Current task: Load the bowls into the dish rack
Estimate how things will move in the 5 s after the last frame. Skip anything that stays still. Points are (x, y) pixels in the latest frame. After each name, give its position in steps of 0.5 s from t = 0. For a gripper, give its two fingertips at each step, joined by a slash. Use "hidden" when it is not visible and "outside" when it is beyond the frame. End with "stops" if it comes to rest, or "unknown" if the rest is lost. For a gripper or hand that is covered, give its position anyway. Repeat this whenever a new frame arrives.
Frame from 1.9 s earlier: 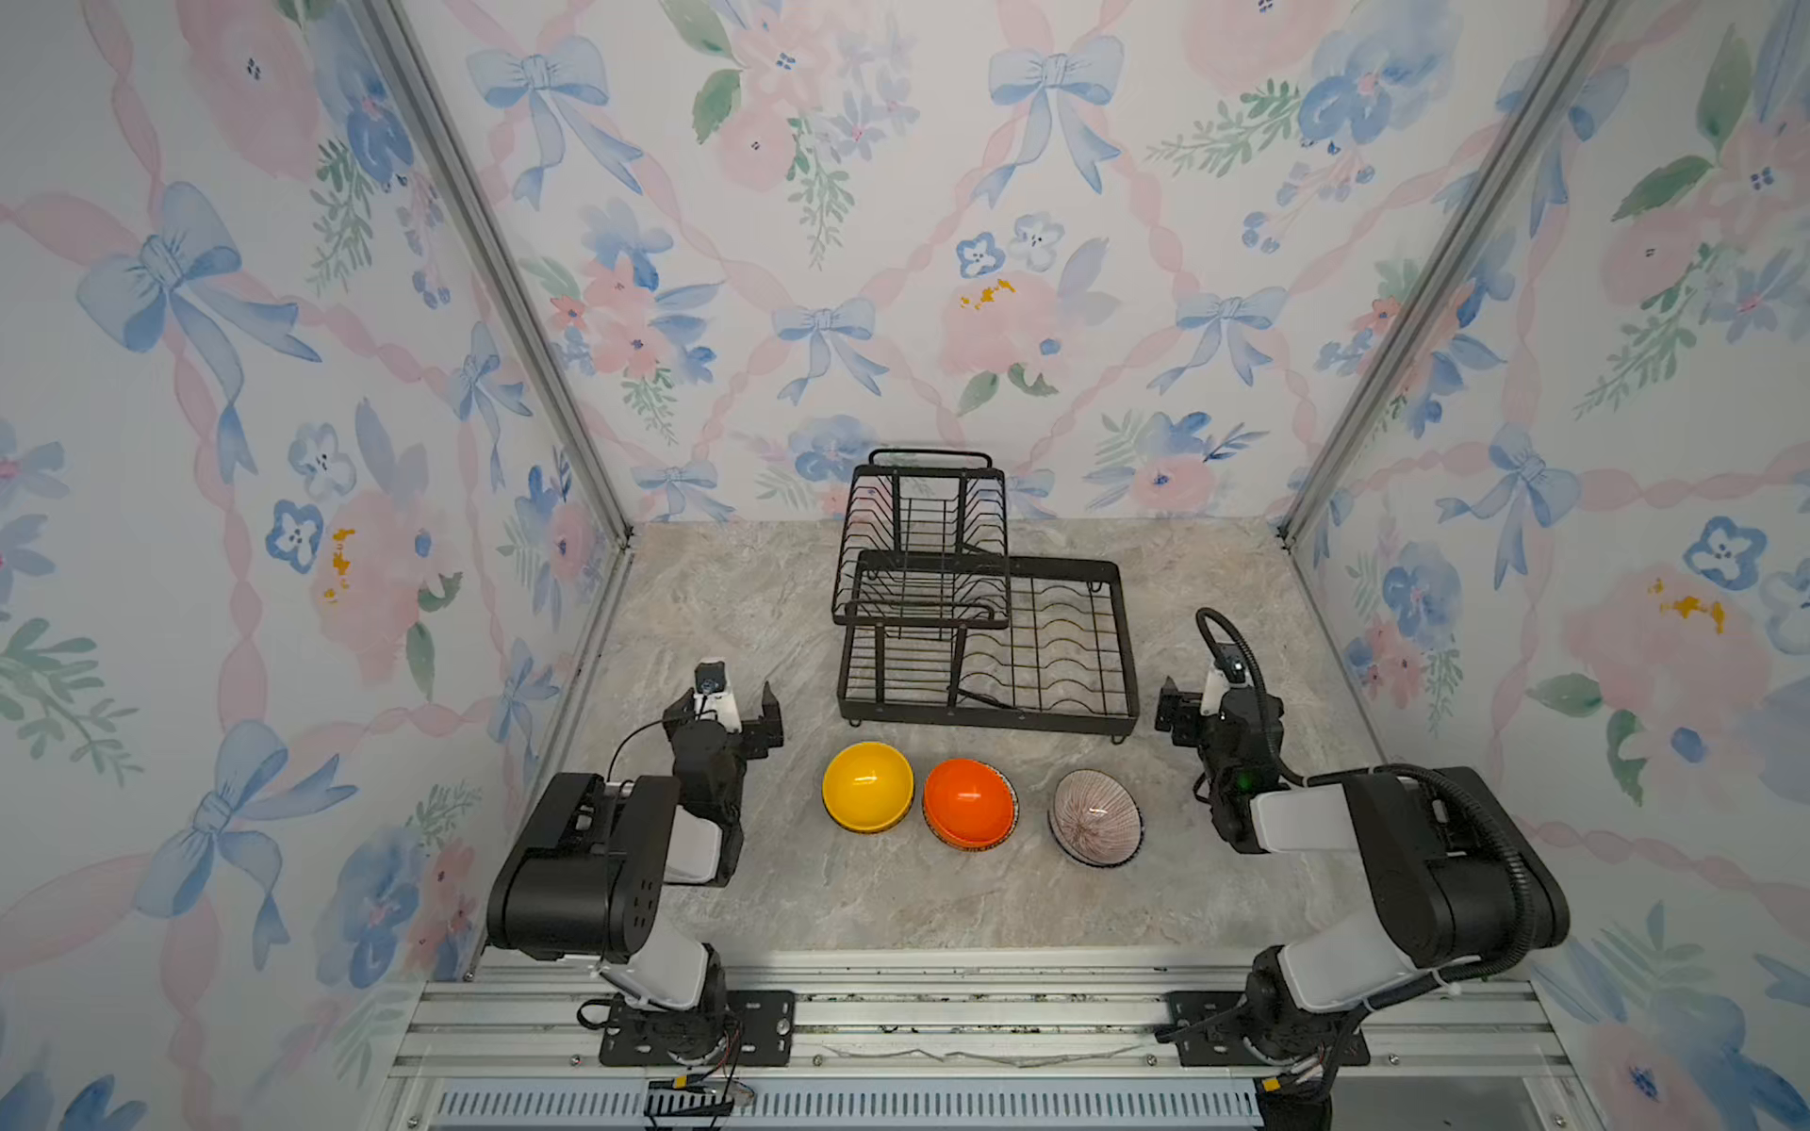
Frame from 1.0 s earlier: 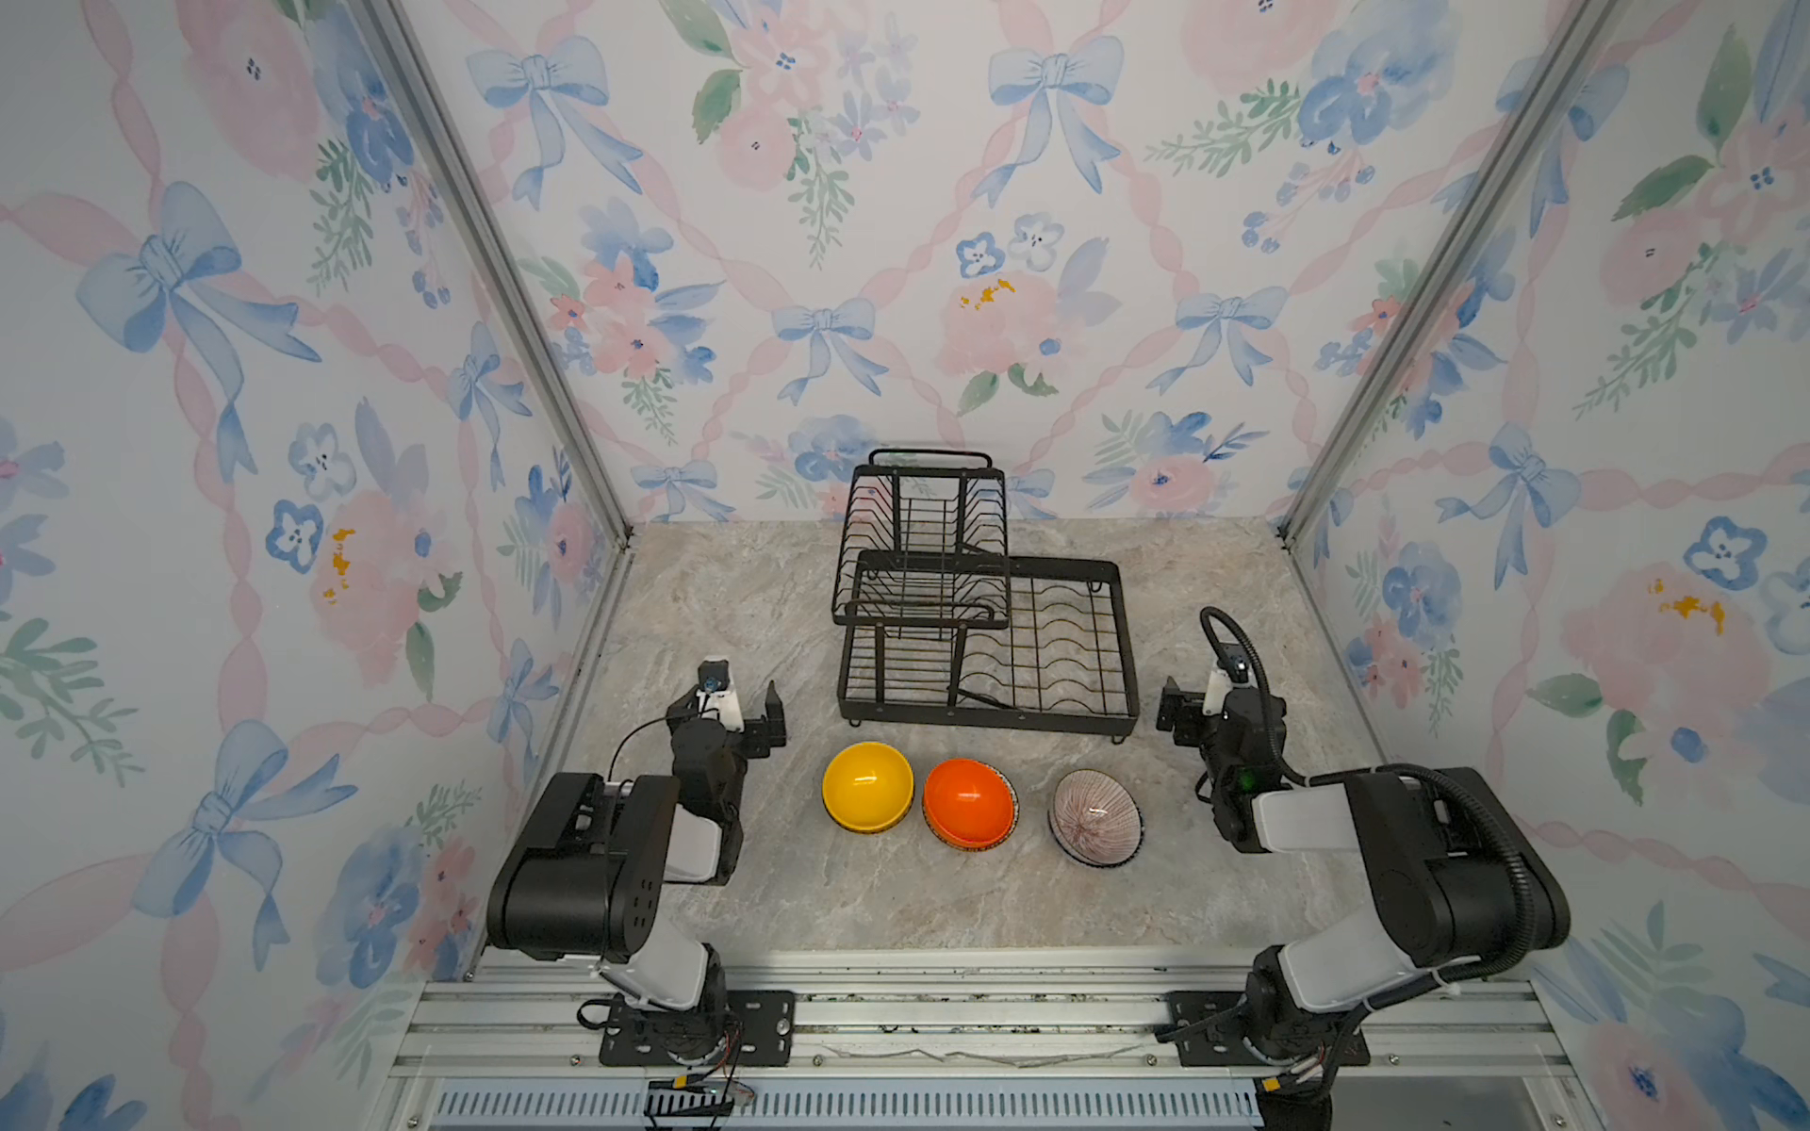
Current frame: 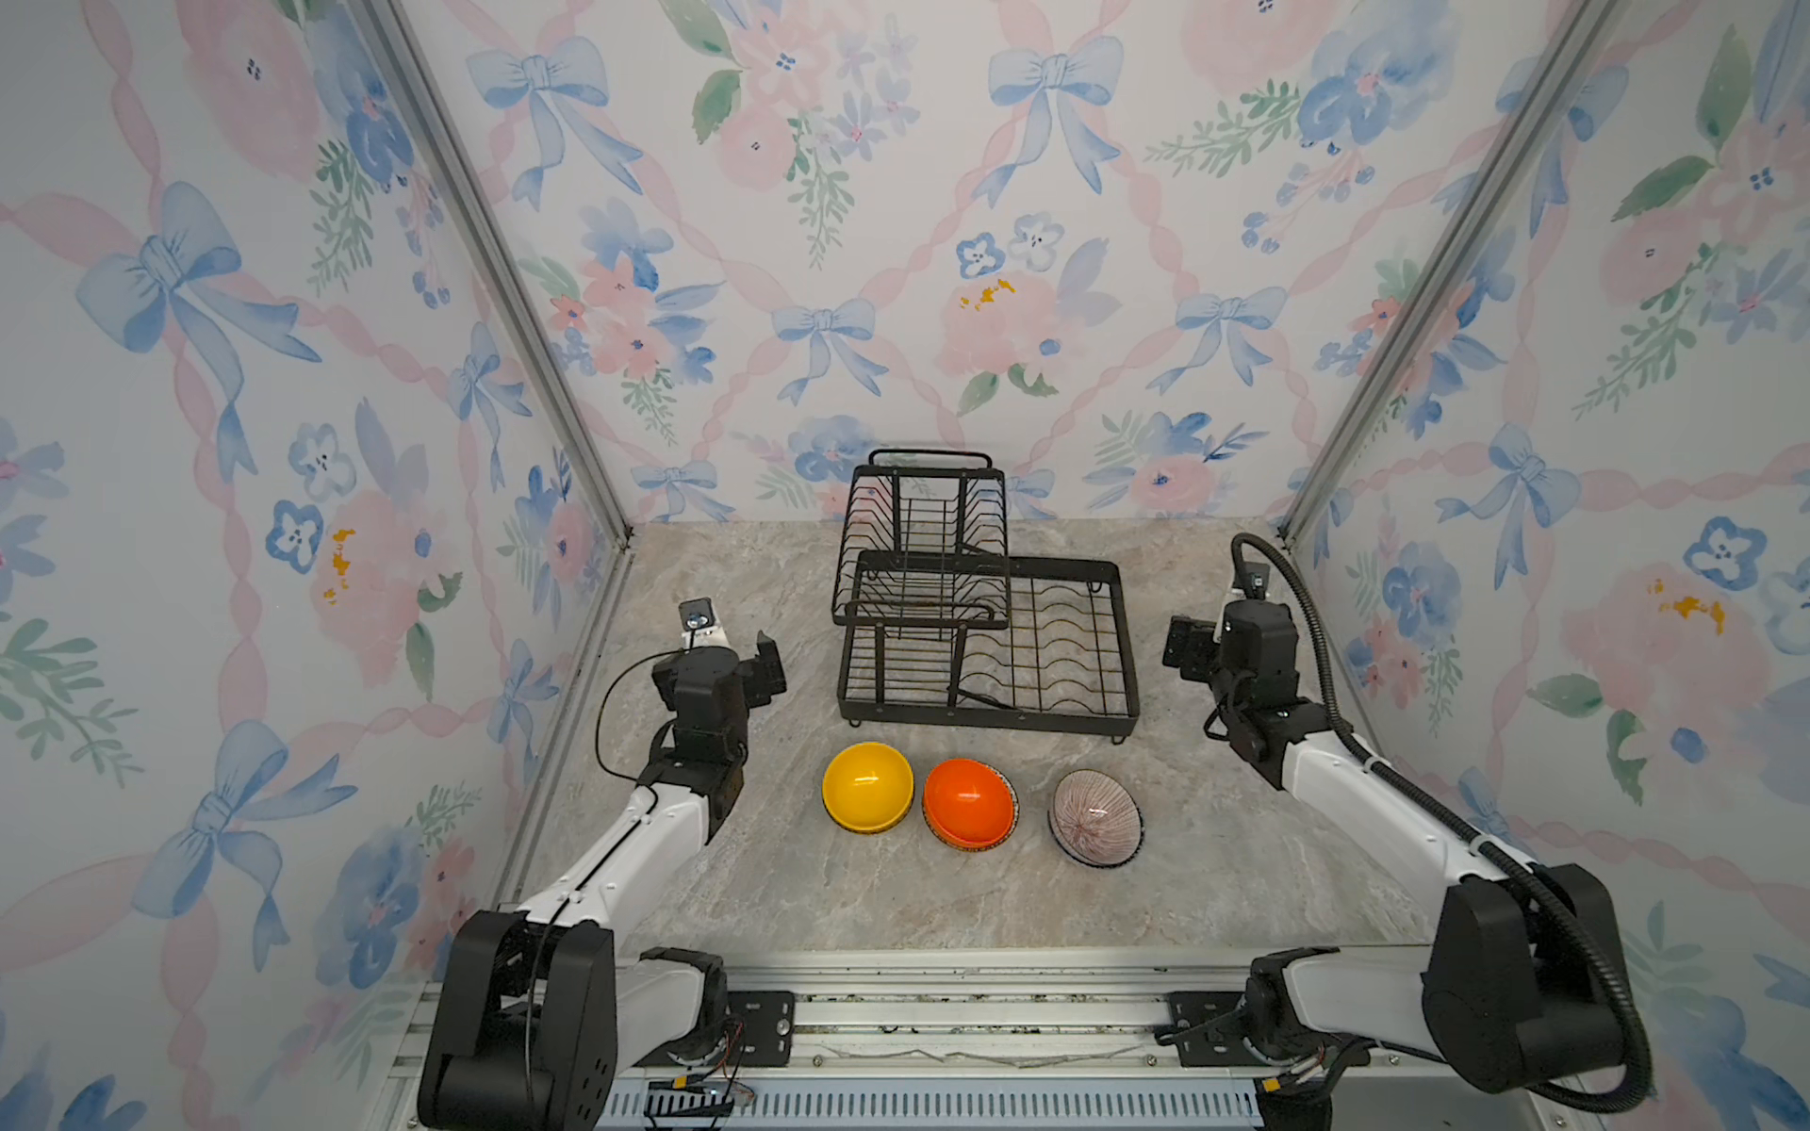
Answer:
robot's left gripper: (688, 651)/(761, 637) (732, 663)/(805, 656) (757, 721)/(830, 718) (783, 751)/(854, 748) (805, 776)/(859, 772) (817, 786)/(838, 786) stops
robot's right gripper: (1181, 620)/(1258, 631) (1172, 616)/(1252, 619) (1159, 639)/(1236, 639) (1140, 643)/(1214, 640) (1124, 645)/(1195, 640) stops

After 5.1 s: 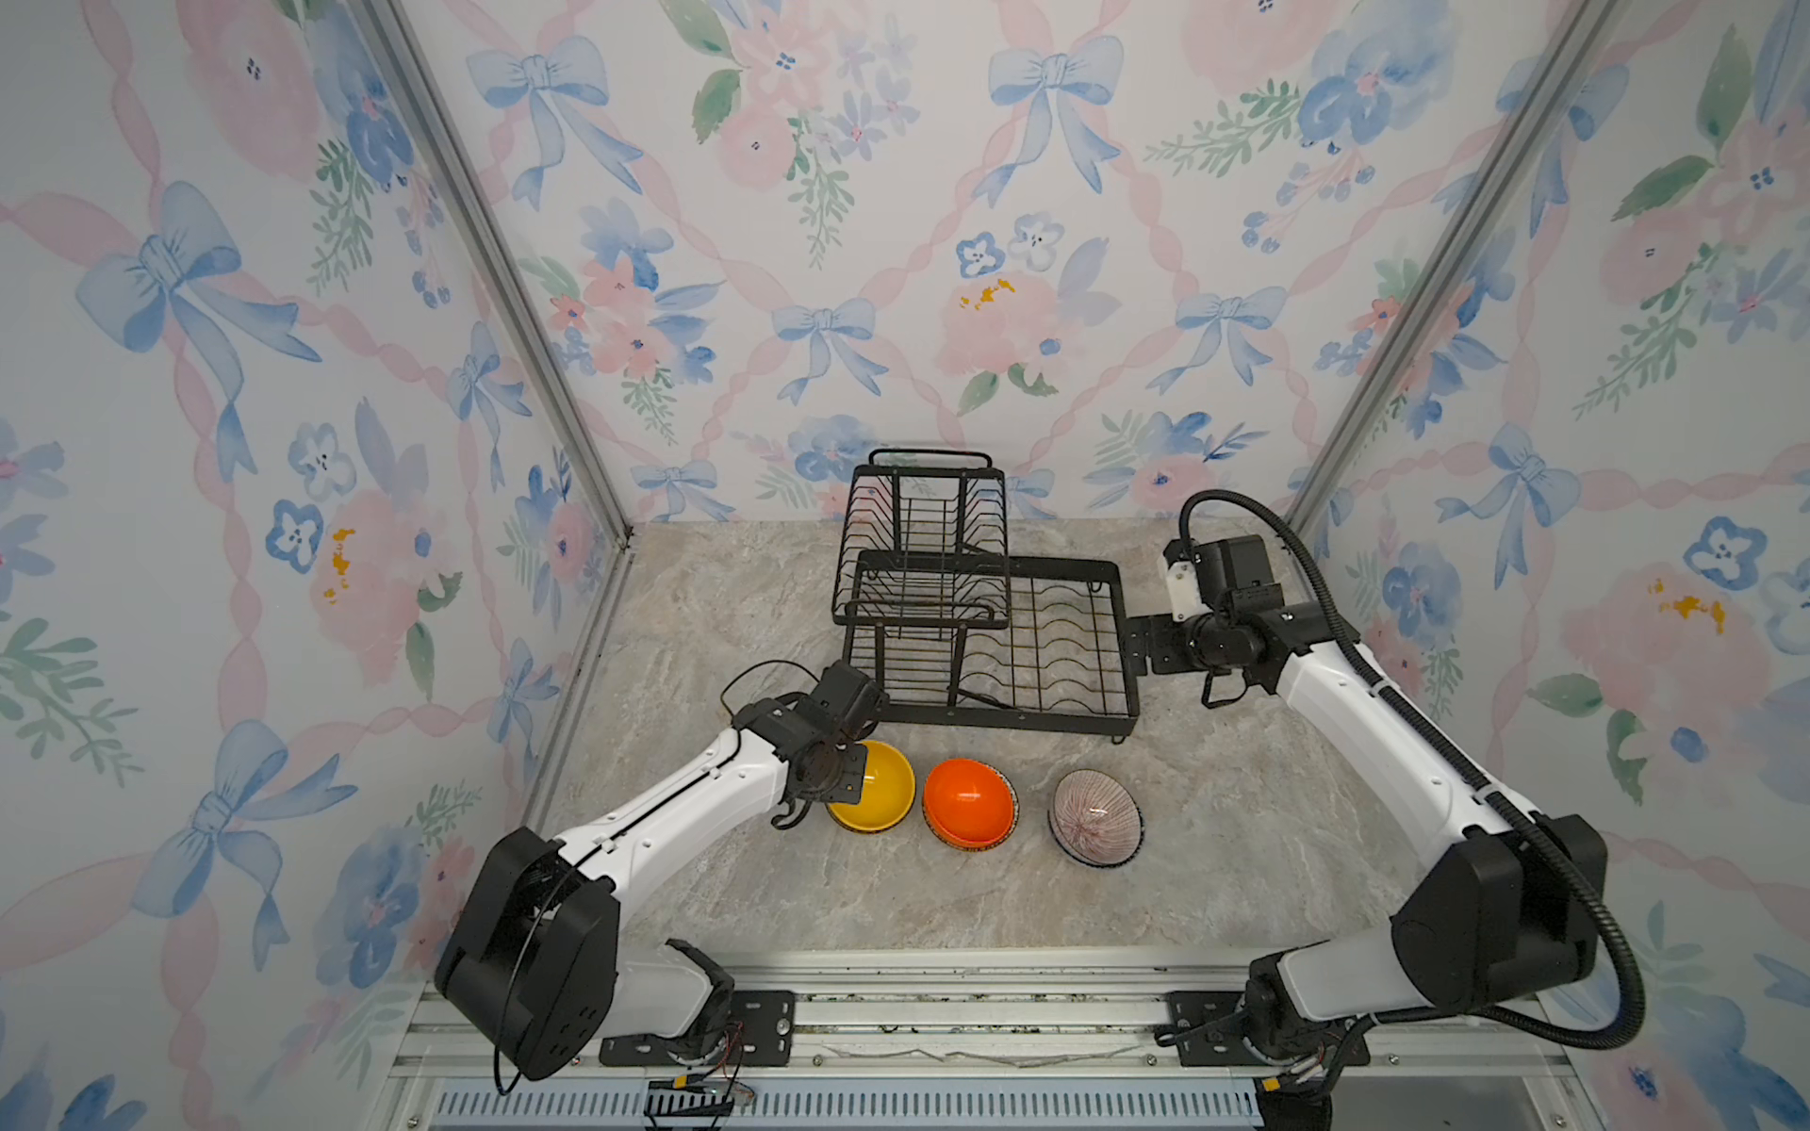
yellow bowl: (868, 786) (871, 763) (919, 710) (1026, 667) (1047, 571) (1060, 531) (1070, 526) (1081, 542) (1088, 583) (1076, 622) (1046, 638)
robot's left gripper: (828, 778)/(830, 778) (830, 756)/(832, 757) (874, 695)/(876, 696) (981, 638)/(983, 639) (1017, 528)/(1018, 529) (1022, 495)/(1024, 496) (1031, 496)/(1033, 497) (1007, 487)/(1042, 509) (821, 471)/(900, 498) (763, 563)/(837, 574) (759, 567)/(834, 577)
robot's right gripper: (1122, 646)/(1193, 640) (1122, 646)/(1193, 639) (1126, 632)/(1197, 624) (1161, 591)/(1239, 582) (1162, 550)/(1239, 540) (1083, 532)/(1139, 527) (1090, 518)/(1103, 518) (1102, 528)/(1107, 528) (1119, 565)/(1125, 563) (1109, 597)/(1114, 593) (1073, 606)/(1077, 602)

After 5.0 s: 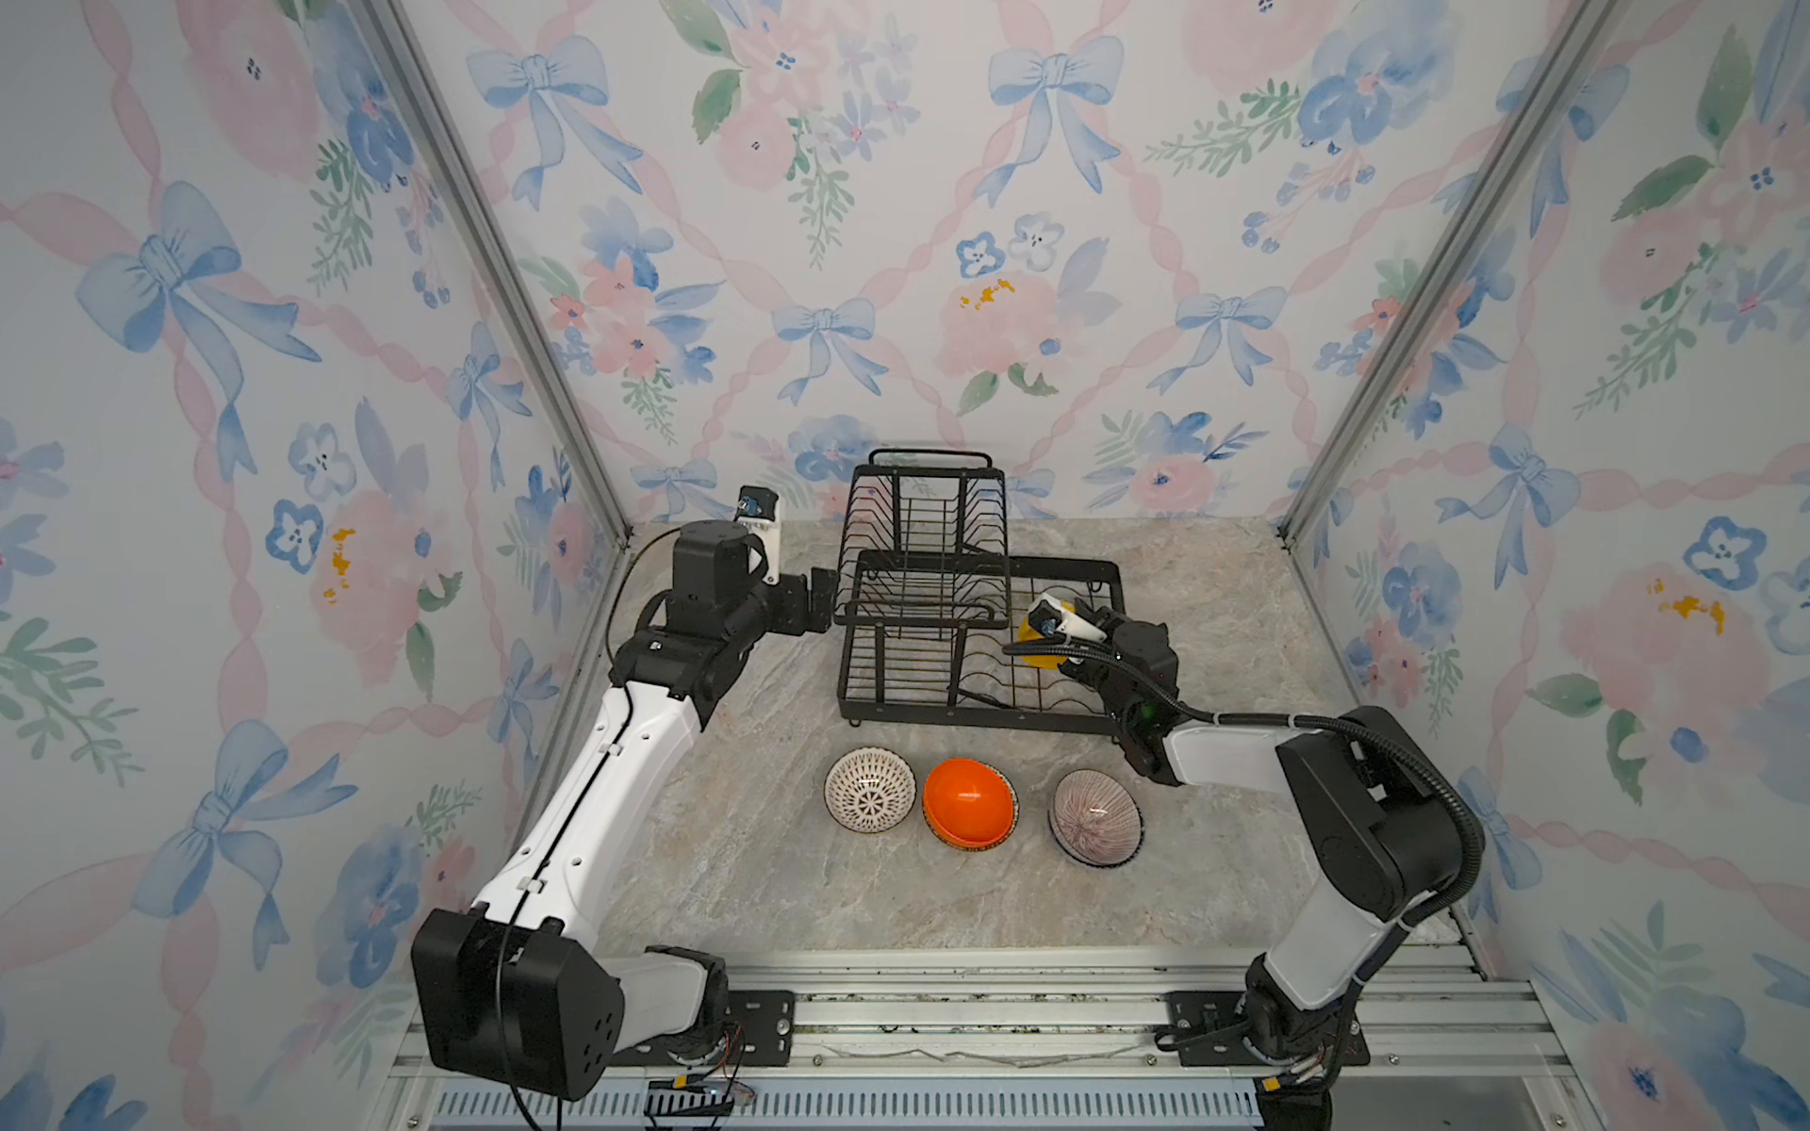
yellow bowl: (1044, 639) (1041, 625) (1022, 611) (1008, 596) (996, 587) (991, 585) (986, 585) stops
robot's right gripper: (1073, 606)/(1077, 602) (1055, 609)/(1058, 605) (1031, 594)/(1033, 590) (1016, 578)/(1019, 574) (1008, 565)/(1010, 561) (1004, 563)/(1007, 559) (999, 563)/(1001, 560) (991, 566)/(993, 563) (991, 574)/(996, 565) (995, 593)/(1019, 550) (1018, 598)/(1050, 551)

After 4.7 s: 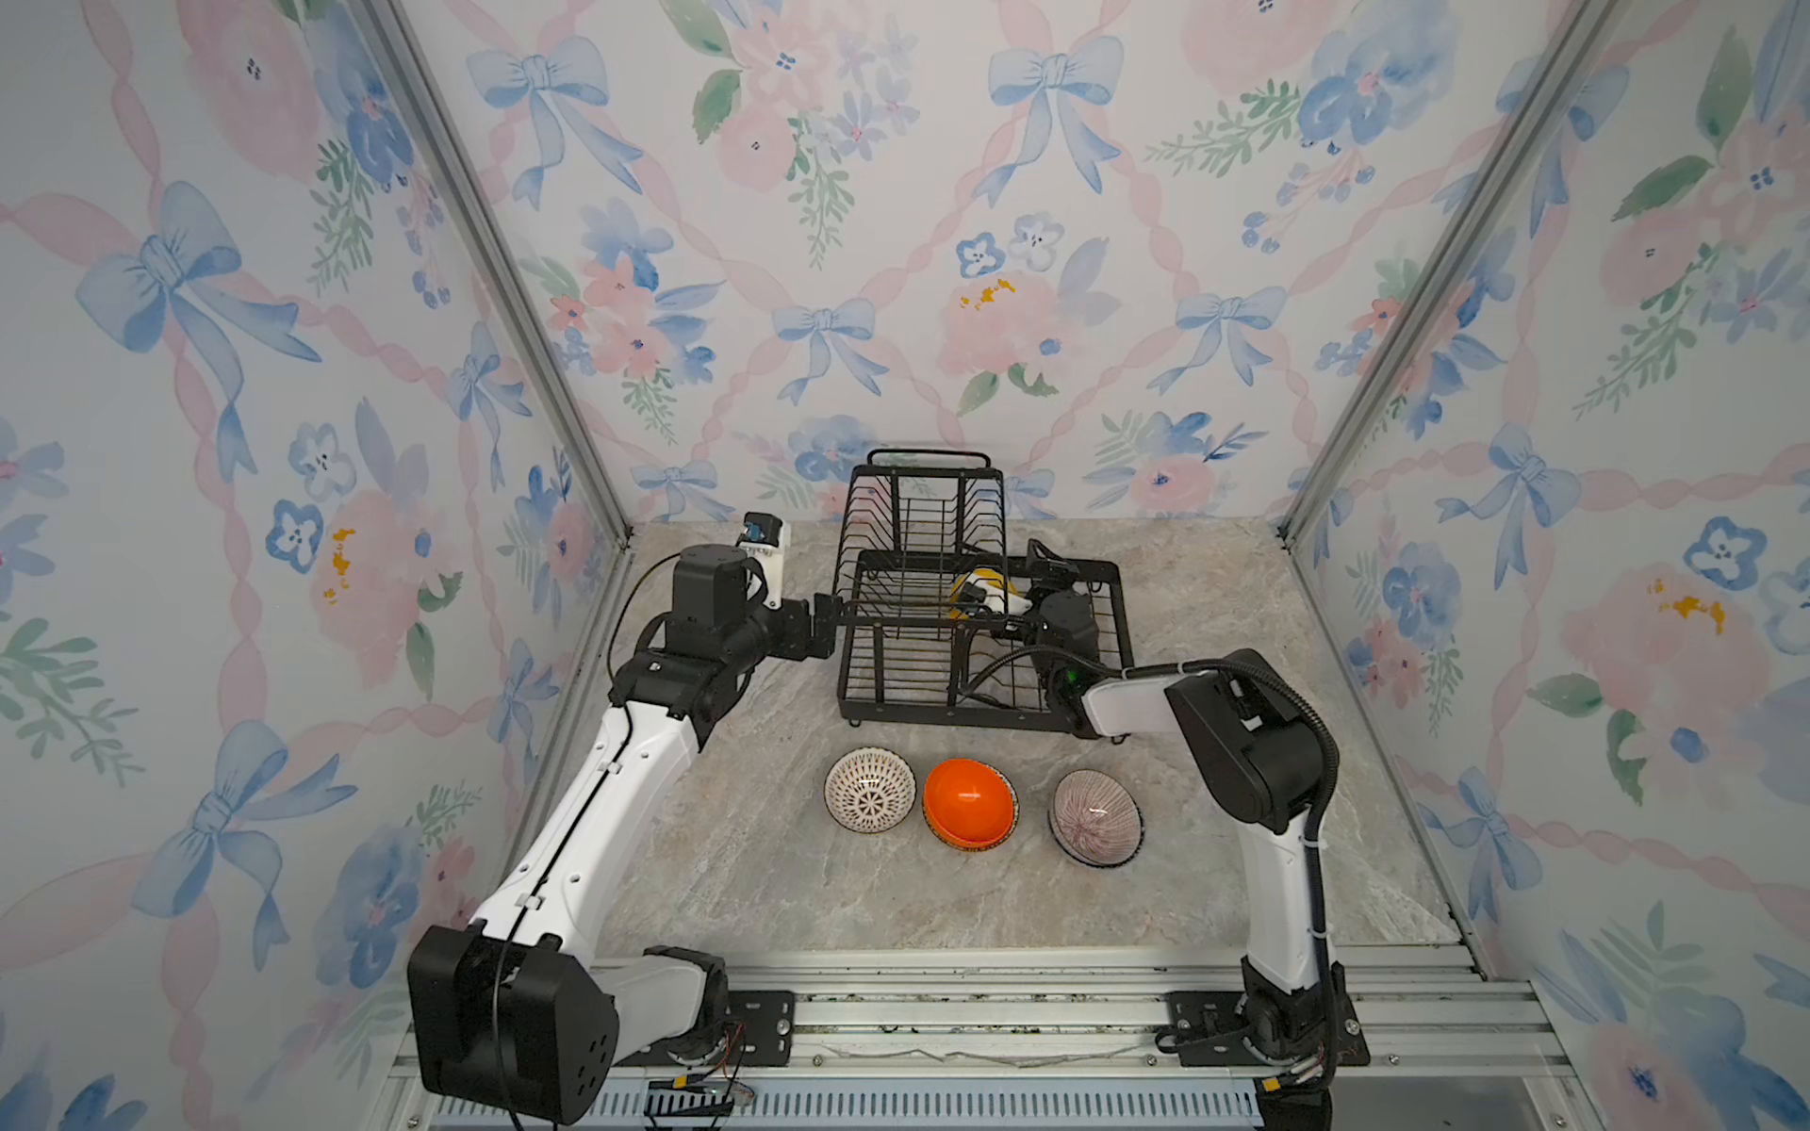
orange bowl: (970, 803) (970, 803) (970, 803) (970, 803) (970, 803) (970, 803) (969, 802) (967, 800) (970, 780) (1003, 724) (1059, 661)
robot's left gripper: (770, 594)/(842, 604) (768, 600)/(839, 610) (755, 629)/(829, 636) (837, 691)/(907, 704) (881, 764)/(946, 783) (912, 767)/(956, 783) (921, 779)/(938, 786) (927, 777)/(929, 778) (933, 758)/(935, 759) (958, 697)/(960, 697) (1020, 625)/(1022, 626)
robot's right gripper: (1003, 589)/(1033, 542) (1032, 605)/(1069, 558) (1081, 616)/(1142, 572) (1107, 641)/(1182, 609) (1102, 658)/(1174, 635) (1103, 660)/(1173, 637) (1104, 659)/(1175, 636) (1104, 659)/(1175, 636) (1103, 660)/(1173, 637) (1096, 646)/(1160, 628) (1107, 629)/(1170, 615)

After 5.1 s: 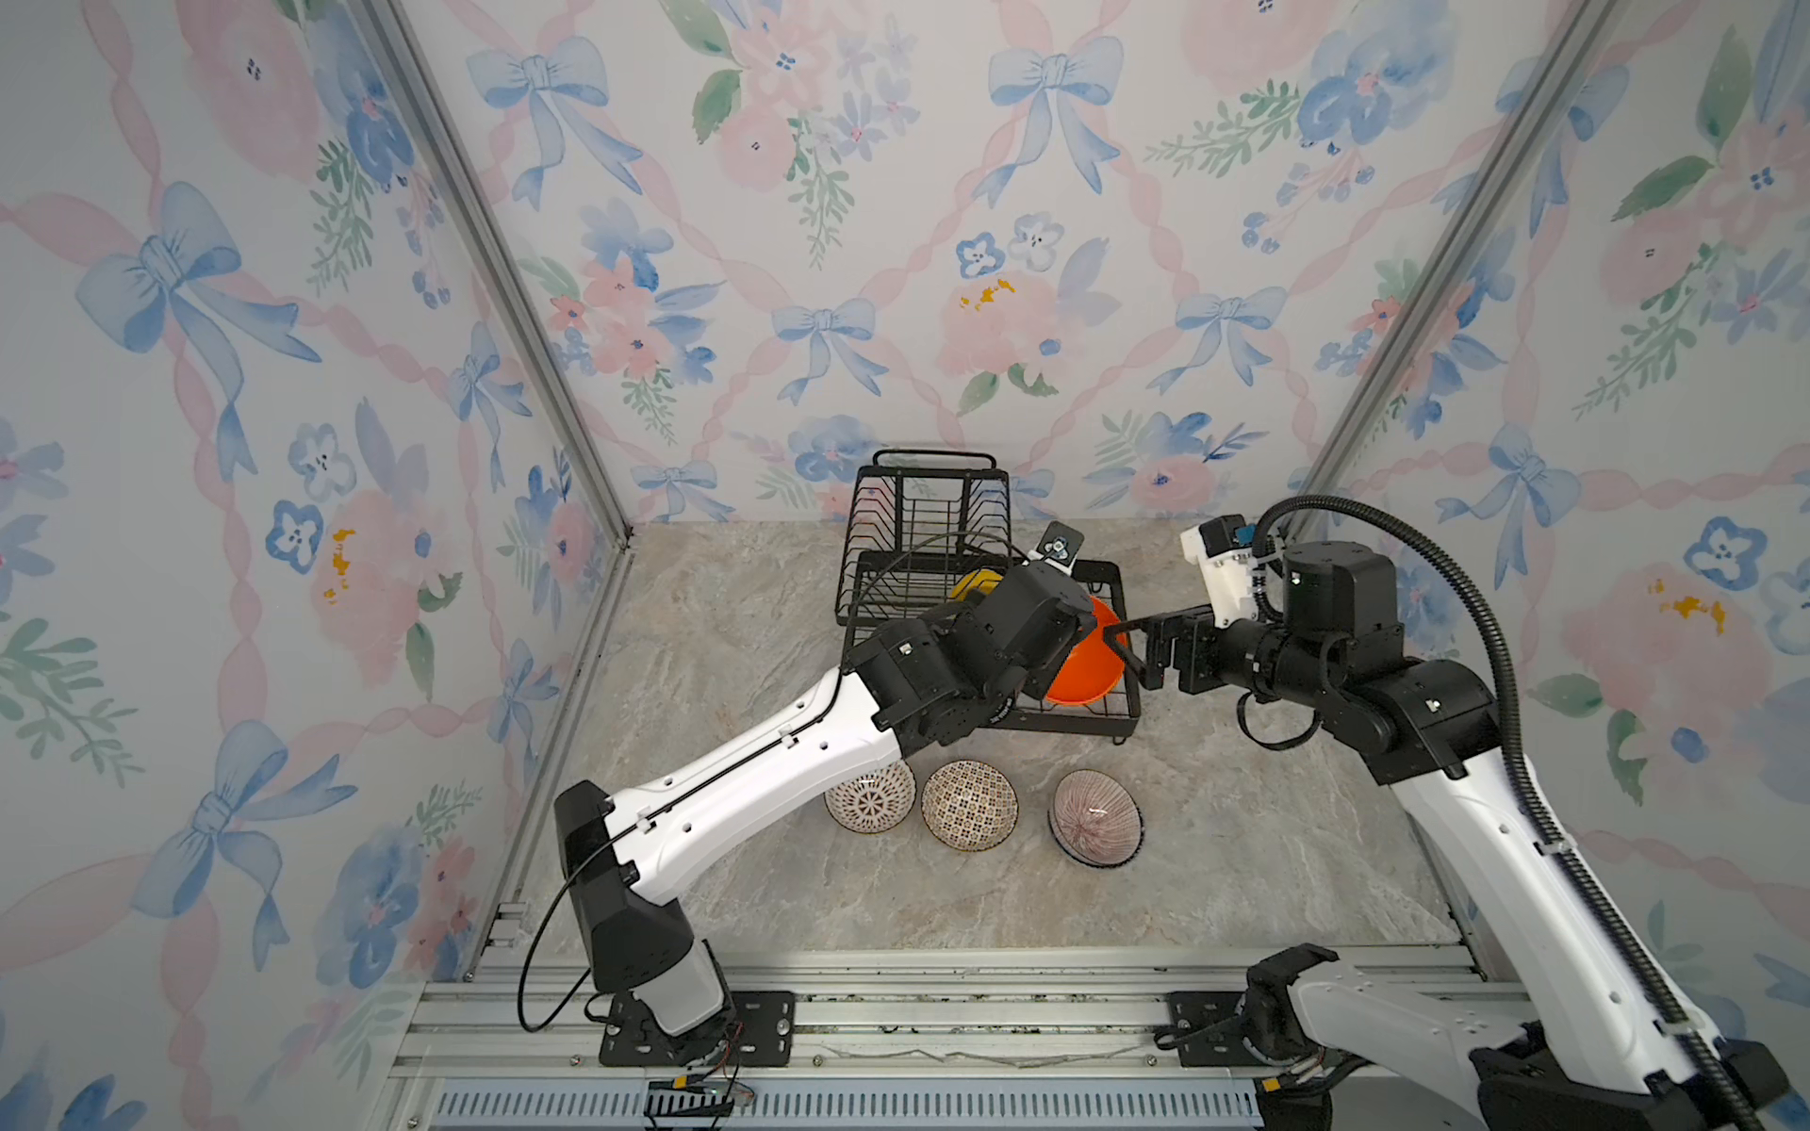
orange bowl: (1072, 647) (1089, 625) (1091, 623) (1092, 623) (1089, 618) (1083, 601) (1077, 584) stops
robot's left gripper: (1027, 614)/(1029, 615) (1048, 582)/(1050, 583) (1049, 577)/(1052, 579) (1049, 589)/(1054, 592) (899, 603)/(979, 636) (825, 649)/(903, 671) stops
robot's right gripper: (1106, 632)/(1169, 619) (1102, 623)/(1158, 621) (1108, 611)/(1128, 612) (1115, 618)/(1121, 618) (1133, 593)/(1140, 592) (1121, 547)/(1128, 544) (1107, 552)/(1112, 548) (1095, 551)/(1099, 547) (1091, 555)/(1095, 551) stops

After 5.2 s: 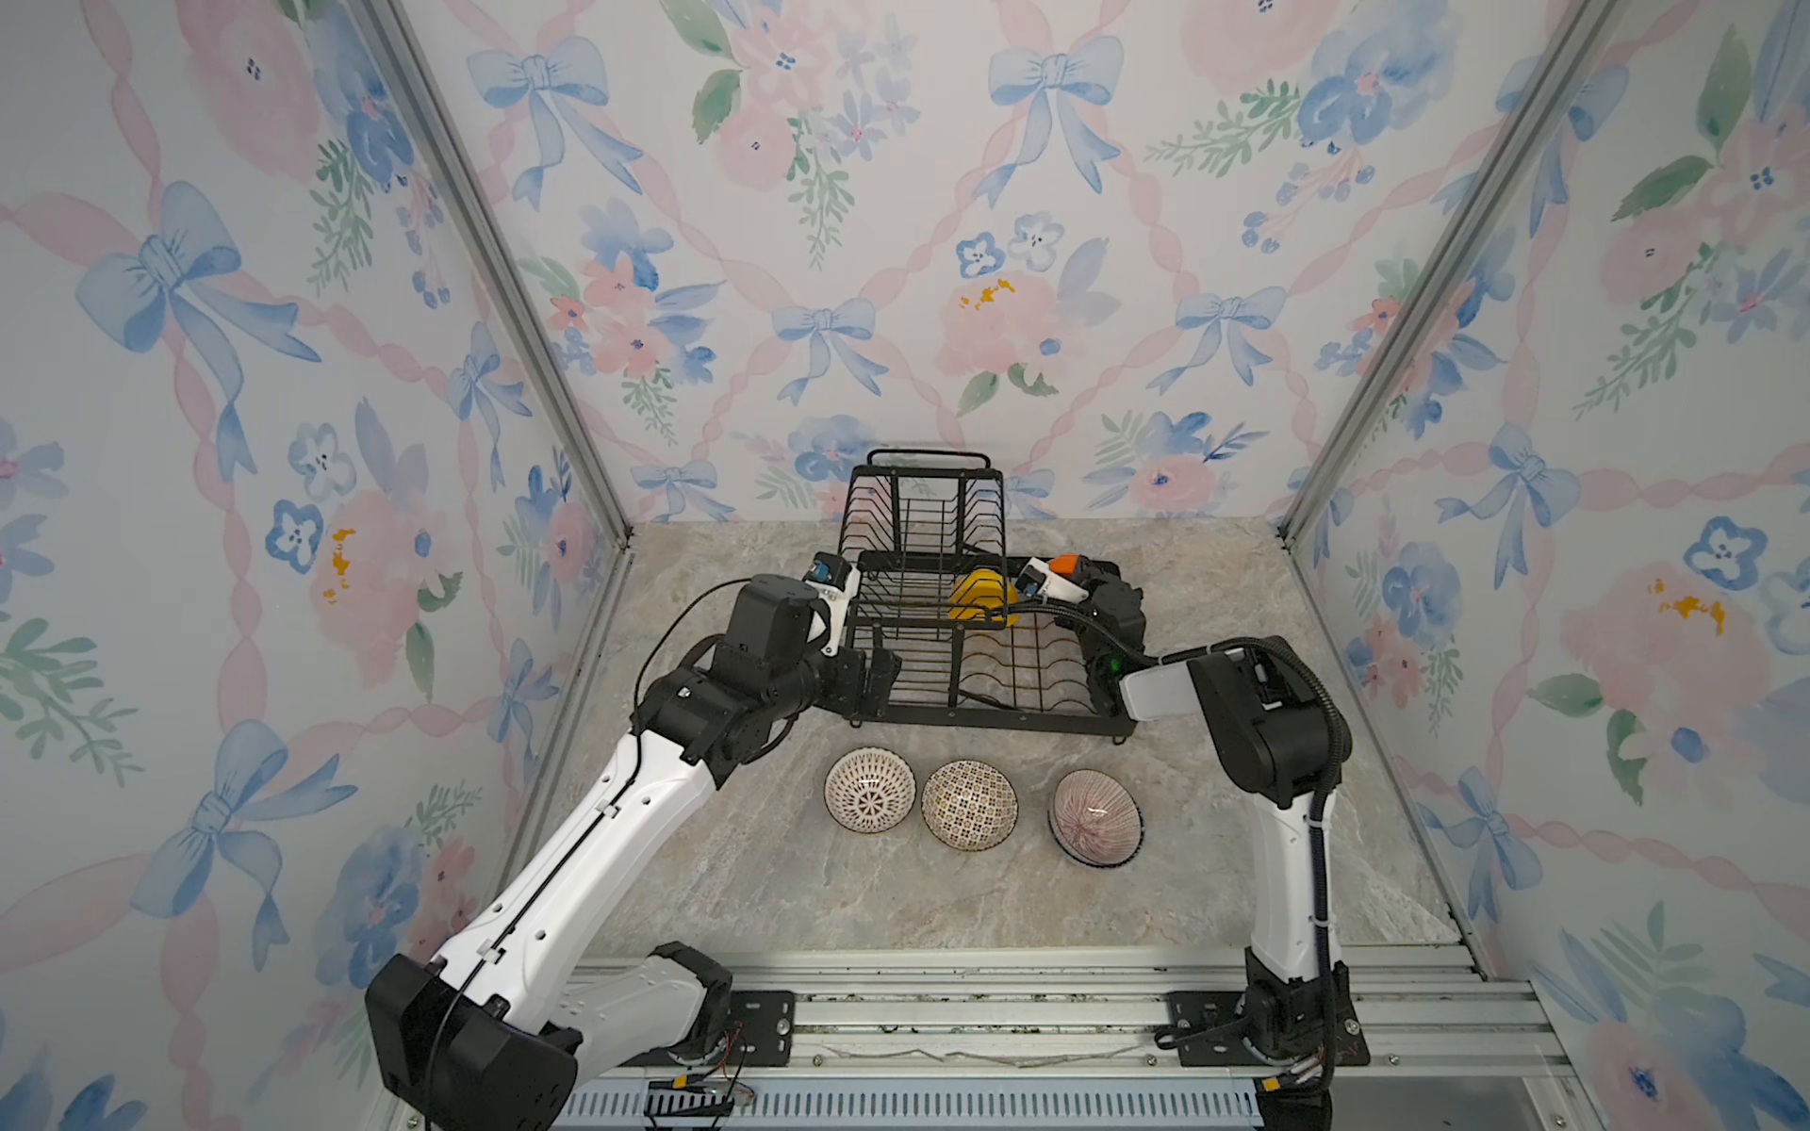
robot's left gripper: (827, 645)/(899, 665) (827, 645)/(899, 665) (826, 645)/(898, 664) (816, 658)/(888, 676) (799, 689)/(872, 700) (813, 702)/(885, 715) (932, 721)/(999, 757) (1018, 754)/(1074, 791) (1047, 778)/(1084, 801) (1058, 799)/(1071, 807) (1059, 801)/(1061, 802)
robot's right gripper: (1078, 562)/(1081, 558) (1077, 564)/(1084, 557) (1074, 570)/(1092, 550) (1079, 572)/(1125, 530) (1093, 576)/(1160, 540) (1089, 629)/(1160, 607) (1089, 649)/(1159, 628) stops

